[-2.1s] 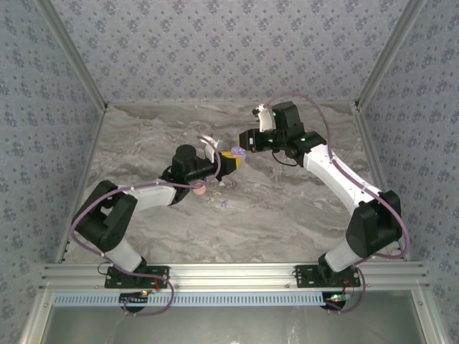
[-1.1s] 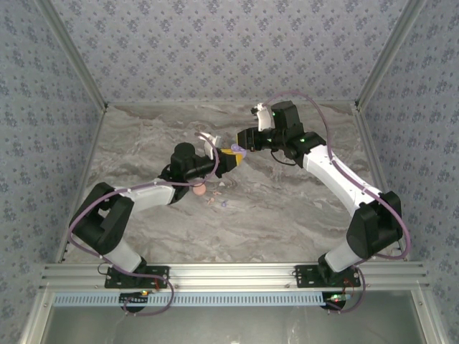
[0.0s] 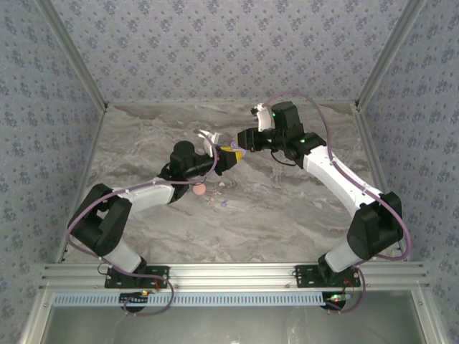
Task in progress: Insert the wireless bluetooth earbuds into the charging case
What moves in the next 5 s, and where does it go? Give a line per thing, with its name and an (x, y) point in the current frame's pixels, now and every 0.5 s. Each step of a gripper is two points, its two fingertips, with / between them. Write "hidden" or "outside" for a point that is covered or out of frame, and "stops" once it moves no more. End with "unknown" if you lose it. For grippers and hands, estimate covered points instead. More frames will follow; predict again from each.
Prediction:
purple charging case: (238, 148) (237, 147) (237, 146) (239, 150) (236, 153) (221, 146) (206, 144) (196, 145) stops
purple earbud: (241, 148) hidden hidden hidden hidden (219, 143) (208, 144) (199, 144) stops
robot's left gripper: (238, 152)/(240, 153) (238, 150)/(240, 151) (238, 149)/(240, 150) (241, 154)/(243, 156) (239, 155)/(241, 157) (222, 151)/(225, 153) (201, 146)/(204, 147) (194, 149)/(198, 150) stops
robot's right gripper: (236, 139)/(241, 138) (236, 139)/(240, 139) (236, 141)/(241, 140) (237, 143)/(245, 142) (242, 144)/(253, 142) (257, 147)/(270, 145) (241, 179)/(251, 176) (225, 202)/(234, 198) (220, 205)/(230, 200) (222, 205)/(231, 199) (231, 201)/(238, 197)

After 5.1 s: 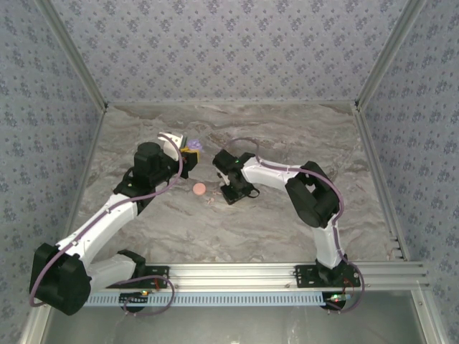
robot's right gripper: (232, 200)/(239, 196) (229, 201)/(238, 196) (229, 199)/(237, 195) (235, 195)/(239, 193) (245, 190)/(250, 188) (246, 191)/(254, 187) (239, 193)/(242, 191) (243, 193)/(245, 192) (251, 188)/(254, 186) (255, 186)/(260, 184) (258, 183)/(265, 180)

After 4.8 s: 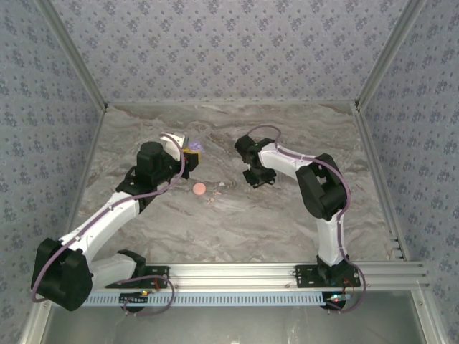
robot's right gripper: (258, 184)/(263, 182) (253, 184)/(264, 180) (251, 177)/(258, 176) (252, 176)/(254, 175) (254, 179)/(257, 178) (257, 184)/(259, 183) (253, 178)/(262, 175) (257, 177)/(267, 176) (258, 179)/(267, 179) stops

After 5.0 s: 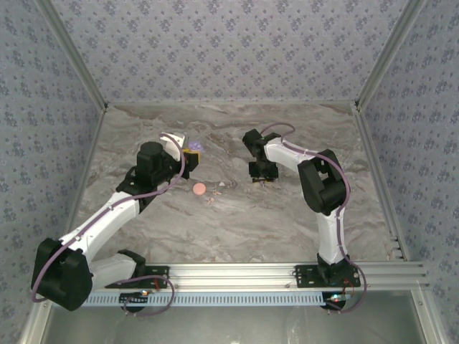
purple charging case: (195, 147) (195, 147) (211, 154) (222, 161) (228, 165) (233, 165) (236, 163) stops
purple earbud: (198, 146) (198, 146) (214, 153) (225, 160) (231, 165) (236, 164) (239, 163) hidden hidden hidden hidden
robot's left gripper: (195, 152)/(198, 153) (195, 152)/(198, 154) (210, 158)/(213, 159) (223, 165)/(225, 167) (228, 170)/(230, 171) (233, 169)/(235, 171) (236, 165)/(238, 167) stops
robot's right gripper: (259, 181)/(265, 181) (260, 181)/(265, 181) (258, 180)/(262, 180) (254, 167)/(259, 167) (251, 156)/(255, 156) (242, 152)/(247, 152) (237, 153)/(241, 153) (235, 153)/(239, 153) stops

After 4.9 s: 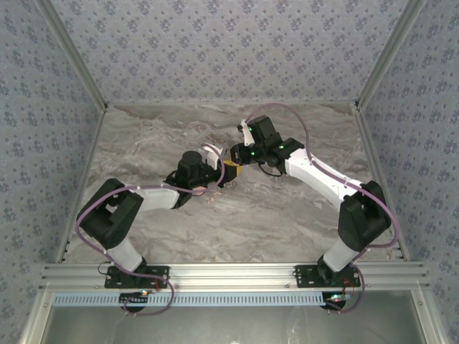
purple charging case: (236, 163) (236, 162) (236, 161) hidden hidden (236, 158) (237, 153) stops
robot's right gripper: (233, 155)/(237, 154) (233, 154)/(237, 154) (233, 152)/(237, 152) (233, 154)/(237, 153) (232, 155)/(240, 154) (246, 145)/(256, 144) (257, 146)/(262, 145) (249, 150)/(251, 150) (245, 149)/(246, 149) stops

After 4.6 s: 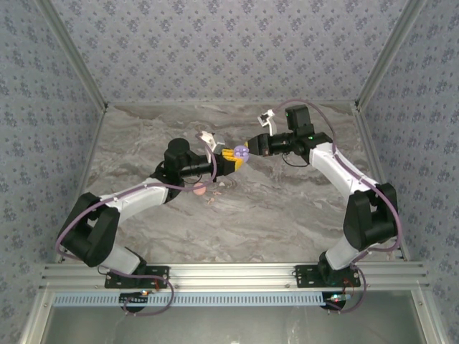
purple charging case: (241, 153) (237, 151) (233, 149) (231, 142) (229, 141) stops
robot's left gripper: (240, 157)/(241, 160) (238, 157)/(239, 159) (233, 153)/(235, 154) (228, 145)/(230, 146) (227, 145)/(230, 145) (228, 143)/(230, 142) (227, 141)/(232, 140) (217, 137)/(228, 136) (195, 134)/(209, 134) (188, 170)/(206, 173) (188, 178)/(207, 182)
robot's right gripper: (243, 148)/(244, 148) (245, 146)/(247, 146) (258, 148)/(261, 148) (263, 158)/(266, 158) (264, 161)/(267, 161) (264, 162)/(268, 162) (265, 163)/(269, 164) (266, 164)/(270, 164) (267, 164)/(272, 164) stops

